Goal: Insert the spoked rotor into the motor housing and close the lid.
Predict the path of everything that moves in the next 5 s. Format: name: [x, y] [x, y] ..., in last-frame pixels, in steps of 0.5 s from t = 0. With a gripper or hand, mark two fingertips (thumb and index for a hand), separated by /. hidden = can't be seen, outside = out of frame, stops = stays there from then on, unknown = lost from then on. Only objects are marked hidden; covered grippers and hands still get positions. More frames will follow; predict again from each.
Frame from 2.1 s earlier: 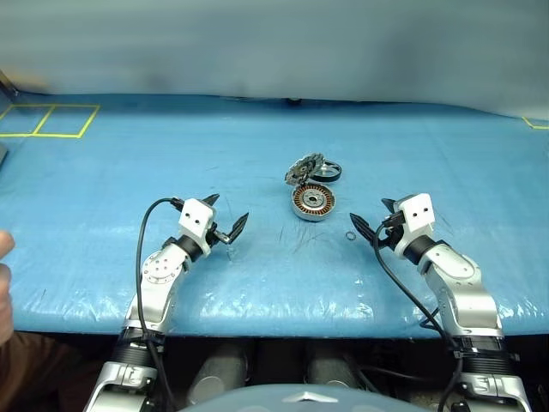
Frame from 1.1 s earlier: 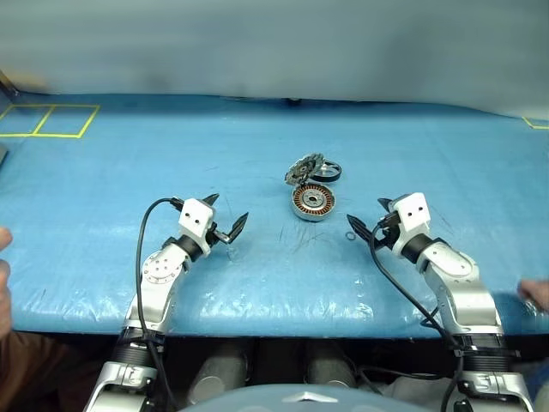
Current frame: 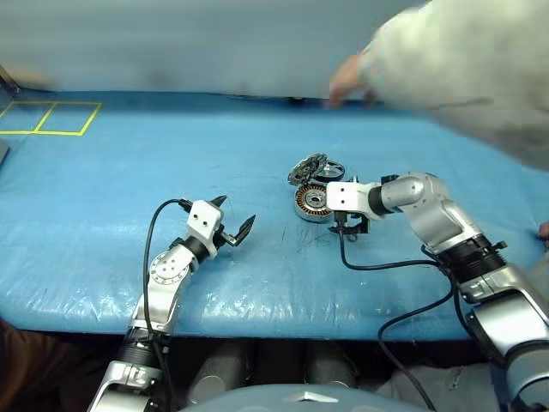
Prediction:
motor housing with copper coils: [313, 203] [275, 205] [255, 207] stops
round silver motor lid: [307, 169] [256, 175] [234, 178] stops
left gripper: [227, 196]/[256, 215] [226, 197]/[254, 219] [223, 197]/[250, 220] [227, 210]/[249, 239] [240, 215]/[250, 249] [252, 203]/[247, 235] [254, 195]/[238, 226] [253, 198]/[233, 228] [255, 199]/[235, 227] stops
right gripper: [333, 192]/[329, 229] [321, 186]/[322, 228] [323, 193]/[317, 231] [322, 210]/[309, 244] [317, 225]/[302, 258] [316, 232]/[300, 264] [318, 231]/[302, 263] stops
hand on the right: [367, 103]/[333, 105] [259, 179]/[234, 181] [374, 120]/[349, 126] outside outside outside outside outside outside outside outside

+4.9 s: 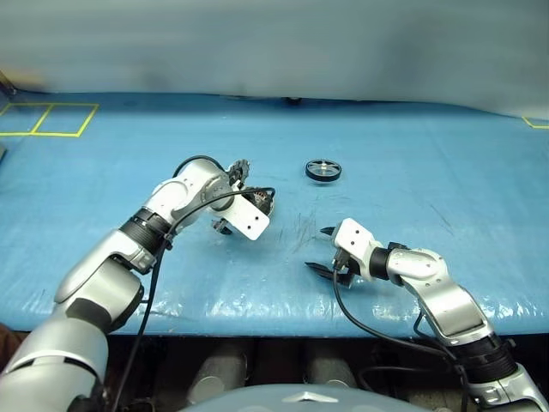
motor housing with copper coils: [255, 208] [255, 207] [258, 204] [276, 215] [277, 234] [276, 240] stops
round silver motor lid: [236, 179] [237, 178] [242, 174] [262, 181] [267, 199] [269, 205] stops
left gripper: [256, 201]/[238, 228] [256, 204]/[240, 223] [259, 204]/[244, 219] [276, 215]/[263, 231] [278, 234]/[264, 250] [279, 238]/[263, 255] [277, 236]/[258, 266] [268, 230]/[256, 276] [257, 223]/[266, 264] [247, 221]/[265, 257] [247, 224]/[264, 258]
right gripper: [320, 230]/[305, 263] [321, 230]/[305, 261] [323, 228]/[307, 260] [343, 229]/[323, 258] [348, 230]/[328, 258] [348, 230]/[328, 258] [348, 228]/[326, 255] [348, 225]/[324, 248] [352, 222]/[326, 243] [362, 220]/[334, 235] [357, 228]/[335, 236]

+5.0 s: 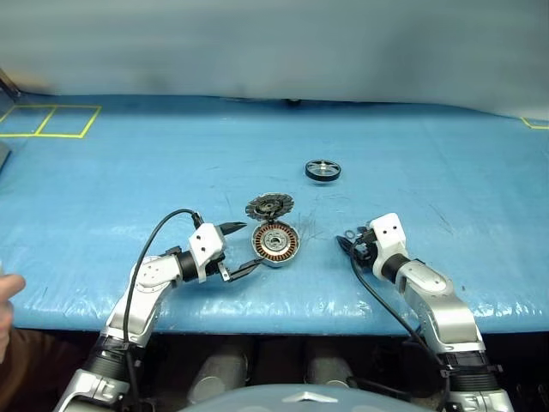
small metal ring: [349, 233] [348, 234] [320, 237] [292, 239] [275, 240] stops
right gripper: [357, 228]/[335, 236] [347, 233]/[341, 236] [320, 233]/[314, 238] [293, 233]/[287, 239] [276, 233]/[270, 241] [274, 235]/[267, 243] [274, 235]/[268, 243] [274, 235]/[269, 243] [273, 233]/[266, 244] [275, 231]/[271, 237] [274, 231]/[271, 236]

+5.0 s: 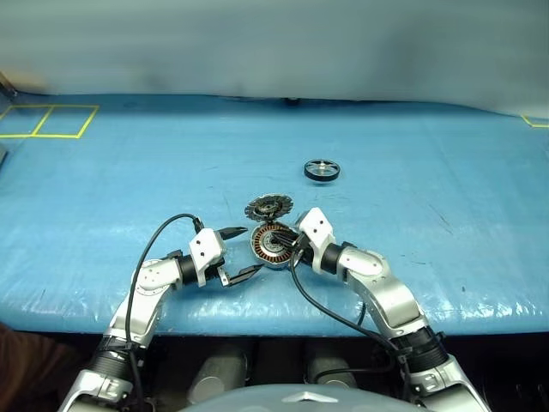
spoked rotor: [323, 171] [323, 171] [320, 170] [318, 172] [317, 173] [324, 175] [343, 199] [303, 225] [280, 235] [275, 237] [270, 242]
left gripper: [249, 229]/[264, 264] [249, 229]/[263, 265] [250, 227]/[266, 264] [248, 227]/[263, 263] [246, 227]/[261, 263] [246, 227]/[261, 263] [250, 233]/[266, 269] [245, 238]/[261, 273] [243, 240]/[259, 275] [242, 240]/[257, 276] [238, 239]/[255, 273]
right gripper: [274, 231]/[271, 236] [282, 223]/[280, 227] [337, 178]/[329, 185] [331, 176]/[325, 182] [326, 174]/[321, 180] [335, 179]/[330, 185] [352, 209]/[347, 214] [314, 233]/[310, 238] [292, 242]/[287, 246] [289, 242]/[283, 248] [286, 241]/[277, 249]
hand on the left: outside outside outside outside [27, 93]/[60, 117] [3, 124]/[40, 154] outside outside outside outside outside

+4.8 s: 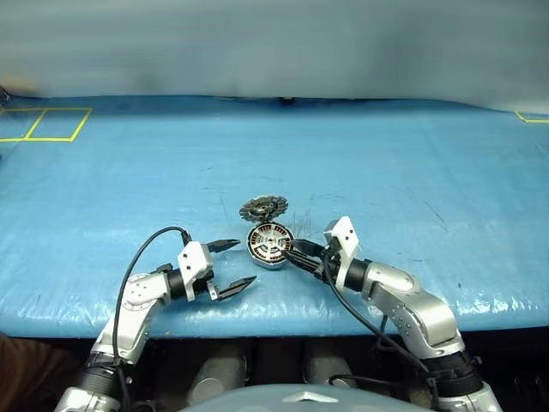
round silver motor lid: [263, 208] [263, 208] [263, 208] [264, 208] [267, 207] [269, 221] [270, 237] stops
left gripper: [241, 241]/[256, 276] [235, 235]/[252, 268] [228, 228]/[248, 259] [228, 207]/[246, 228] [249, 172]/[257, 180] [275, 190]/[278, 193] [284, 223]/[285, 227] [275, 232]/[276, 235] [262, 237]/[263, 240] [249, 241]/[250, 245] [243, 245]/[245, 248]
right gripper: [291, 242]/[280, 251] [279, 240]/[272, 247] [267, 238]/[263, 243] [272, 232]/[270, 235] [284, 240]/[282, 244] [295, 244]/[293, 248] [300, 243]/[298, 245] [295, 237]/[290, 244] [284, 230]/[272, 248] [274, 223]/[254, 252] [276, 222]/[257, 251]

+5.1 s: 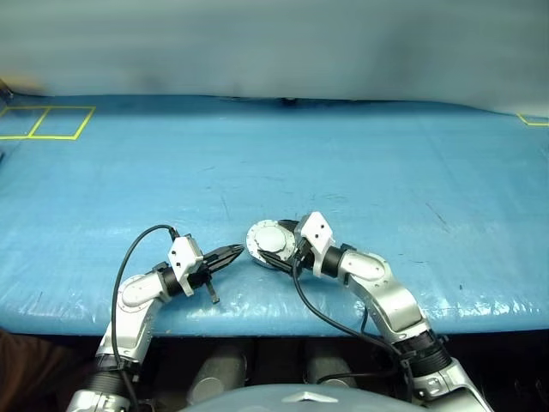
left gripper: [243, 245]/[244, 249] [240, 252]/[241, 256] [244, 252]/[245, 256] [246, 252]/[248, 255] [247, 250]/[249, 254] [247, 247]/[249, 251] [248, 236]/[250, 239] [246, 233]/[248, 236] [246, 239]/[248, 242] [248, 242]/[250, 246] [249, 244]/[251, 248]

